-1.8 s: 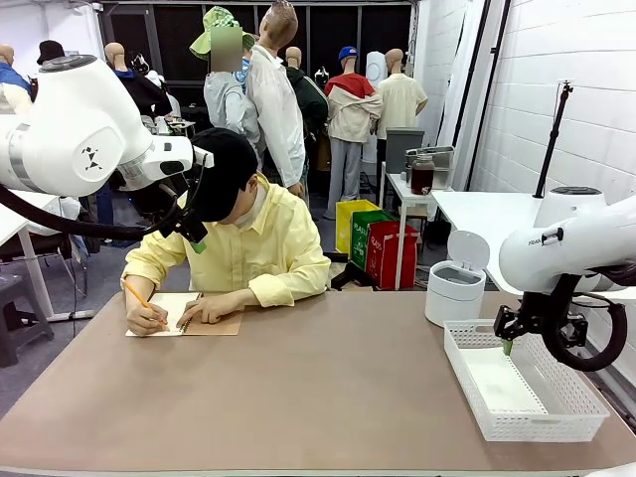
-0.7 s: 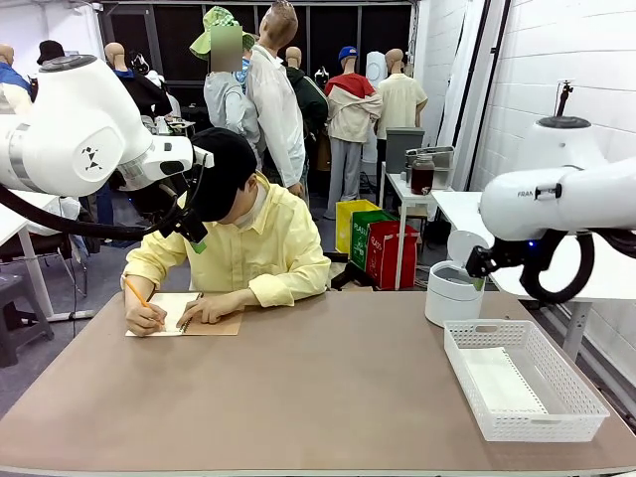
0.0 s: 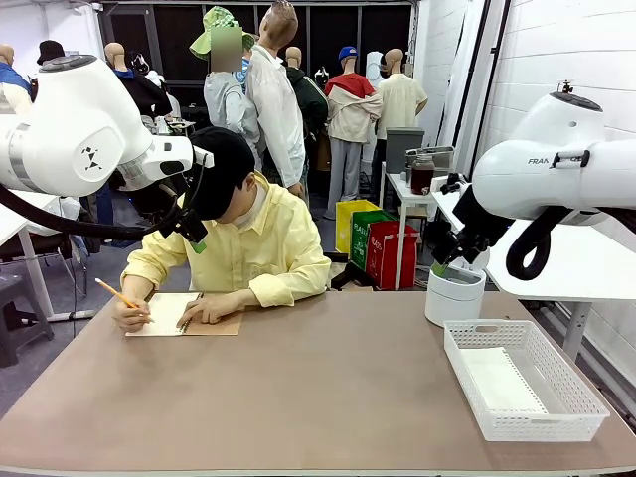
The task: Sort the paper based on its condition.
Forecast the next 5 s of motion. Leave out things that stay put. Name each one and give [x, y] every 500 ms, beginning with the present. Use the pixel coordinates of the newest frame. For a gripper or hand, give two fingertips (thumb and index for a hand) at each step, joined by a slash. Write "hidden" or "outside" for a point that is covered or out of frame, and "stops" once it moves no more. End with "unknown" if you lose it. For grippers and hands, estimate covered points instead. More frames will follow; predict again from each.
orange pencil: [125, 300] [138, 302] [139, 302] [138, 302] [136, 301] [133, 301] [131, 302] [131, 301] [127, 301] [121, 300] [118, 300]
hand on the left: [148, 312]/[147, 321] [156, 318]/[153, 327] [156, 318]/[154, 327] [155, 318]/[152, 327] [153, 317]/[149, 327] [150, 317]/[146, 327] [148, 317]/[145, 327] [147, 316]/[144, 326] [144, 316]/[140, 325] [140, 316]/[135, 325] [137, 316]/[133, 324]
robot's right gripper: [467, 262]/[436, 272] [466, 261]/[436, 271] [428, 236]/[404, 251] [422, 226]/[399, 243] stops

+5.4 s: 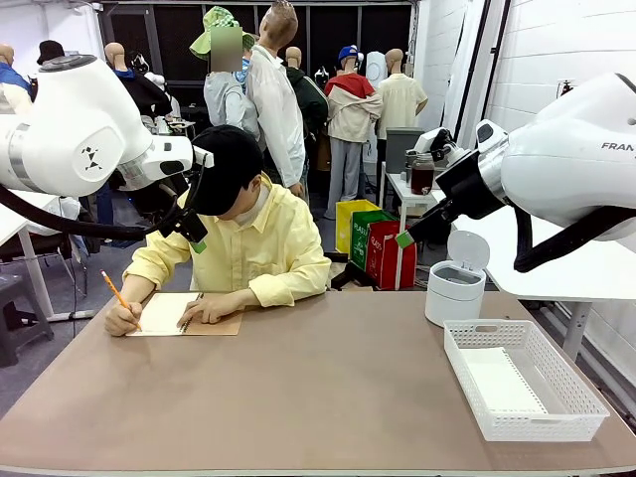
orange pencil: [121, 301] [122, 300] [125, 301] [129, 302] [169, 297] [241, 313] [261, 319] stops
hand on the left: [139, 317]/[135, 326] [138, 316]/[134, 325] [138, 311]/[131, 317] [137, 306]/[128, 309] [166, 298]/[158, 303] [176, 301]/[169, 307] [178, 319]/[170, 330] [178, 322]/[170, 334] [178, 321]/[169, 333] [178, 320]/[169, 332] [179, 318]/[172, 326]
hand on the right: [187, 305]/[178, 326] [187, 305]/[178, 326] [187, 305]/[178, 326] [187, 305]/[178, 326] [190, 296]/[189, 305] [244, 304]/[248, 311] [257, 316]/[269, 318] [257, 318]/[270, 319] [257, 318]/[270, 319] [256, 318]/[270, 319] [252, 308]/[271, 318]

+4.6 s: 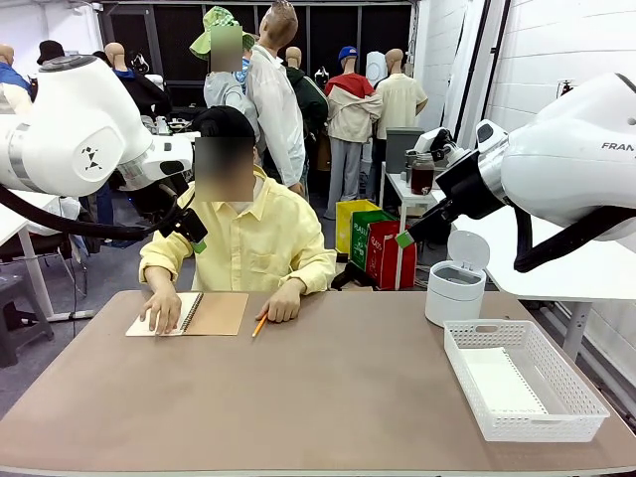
white notebook page: [163, 314] [164, 312] [171, 307] [177, 301] [186, 290] [204, 271] [213, 263] [231, 259] [226, 268] [226, 271] [224, 264]
hand on the left: [178, 320]/[169, 332] [179, 318]/[173, 325] [186, 315]/[175, 324] [196, 308]/[181, 320] [216, 286]/[207, 297] [238, 257]/[232, 268] [237, 245]/[237, 253] [236, 236]/[241, 242] [226, 249]/[229, 256] [228, 254]/[233, 260] [224, 247]/[229, 251]
hand on the right: [256, 318]/[270, 319] [251, 305]/[271, 318] [221, 308]/[228, 322] [197, 311]/[193, 326] [198, 313]/[193, 324] [198, 313]/[193, 324] [198, 313]/[193, 324] [206, 305]/[200, 315] [243, 272]/[233, 281] [256, 269]/[247, 277] [241, 264]/[231, 269]

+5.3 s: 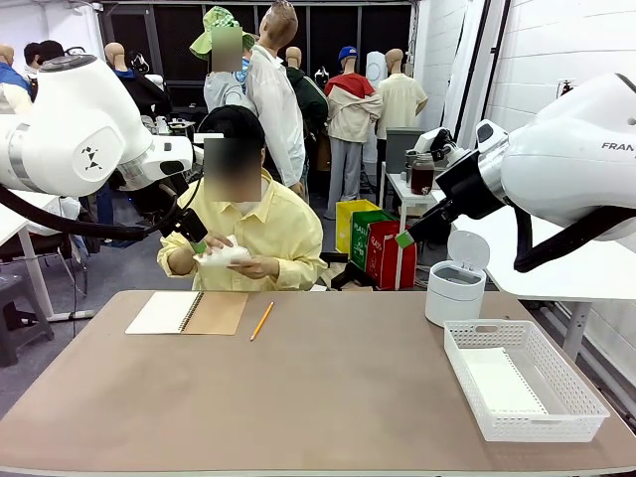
hand on the left: [225, 245]/[232, 245] [219, 246]/[226, 255] [213, 237]/[224, 247] [215, 239]/[228, 248] [213, 247]/[231, 259] [211, 252]/[227, 264] [211, 247]/[224, 258] [211, 236]/[217, 250] [209, 240]/[218, 257] [201, 250]/[207, 264] [193, 259]/[196, 271]
hand on the right: [240, 258]/[230, 262] [236, 246]/[230, 250] [229, 239]/[209, 251] [225, 238]/[208, 246] [227, 246]/[211, 247] [225, 248]/[209, 254] [228, 248]/[215, 258] [236, 248]/[225, 255] [224, 249]/[208, 251] [224, 251]/[212, 255] [224, 254]/[216, 260]

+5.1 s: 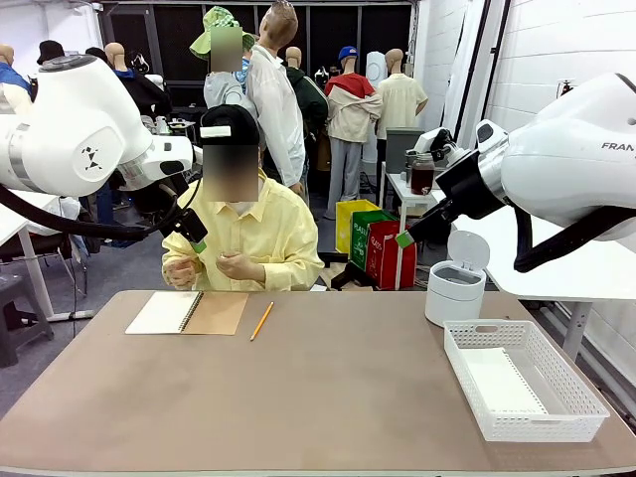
white notebook page: [225, 261] [265, 331] [258, 381] [254, 390] stops
orange pencil: [262, 321] [262, 321] [262, 321] [263, 308] [263, 293] [245, 281] [189, 264] [154, 267] [148, 297] [151, 300] [153, 301]
hand on the left: [192, 261]/[194, 272] [194, 272]/[190, 285] [194, 274]/[189, 287] [191, 273]/[187, 286] [189, 272]/[186, 284] [195, 270]/[193, 281] [191, 263]/[193, 272] [166, 277]/[165, 287] [169, 311]/[165, 320] [171, 314]/[167, 322] [173, 315]/[168, 323]
hand on the right: [224, 254]/[217, 260] [251, 297]/[265, 310] [256, 310]/[273, 315] [259, 298]/[270, 306] [262, 284]/[267, 297] [247, 275]/[247, 285] [210, 271]/[207, 280] [199, 291]/[194, 305] [188, 301]/[180, 320] stops
robot's right gripper: [423, 225]/[400, 242] [423, 225]/[400, 242] [423, 225]/[400, 242] [422, 225]/[400, 242] [383, 247]/[363, 269] [350, 276]/[334, 302] [350, 274]/[334, 300] [330, 293]/[316, 322] [293, 327]/[283, 361] [288, 329]/[279, 363] [285, 339]/[276, 372]

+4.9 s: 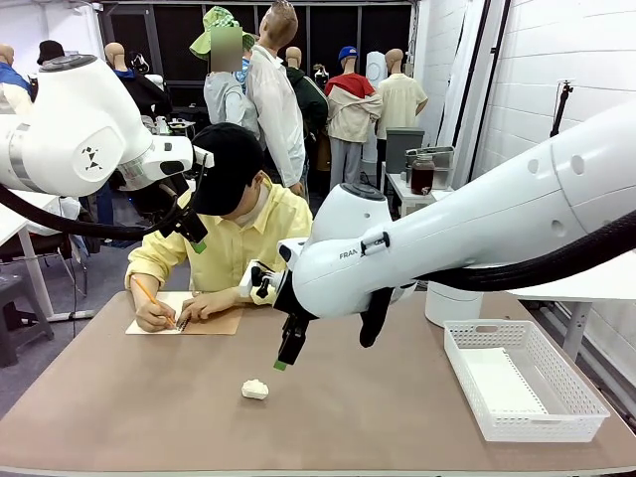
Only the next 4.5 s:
white notebook page: [254, 390] [254, 390] [254, 390] [254, 390] [254, 390] [254, 390] [254, 390] [253, 388] [257, 378] [276, 346]
orange pencil: [153, 301] [153, 301] [152, 300] [150, 301] [147, 302] [147, 301] [146, 300] [145, 300] [143, 299] [137, 300]
hand on the left: [173, 315]/[169, 323] [171, 316]/[166, 324] [171, 316]/[166, 324] [168, 317]/[164, 324] [166, 317]/[162, 325] [165, 317]/[161, 325] [164, 317]/[159, 325] [163, 317]/[158, 325] [161, 316]/[156, 324] [156, 316]/[150, 324]
robot's right gripper: [287, 333]/[278, 366] [271, 356]/[263, 388] [266, 366]/[257, 399] [261, 371]/[253, 403] [261, 374]/[252, 404] [261, 375]/[253, 405] [260, 381]/[253, 406] [257, 387]/[254, 396] [254, 390]/[253, 393] [288, 343]/[287, 345]

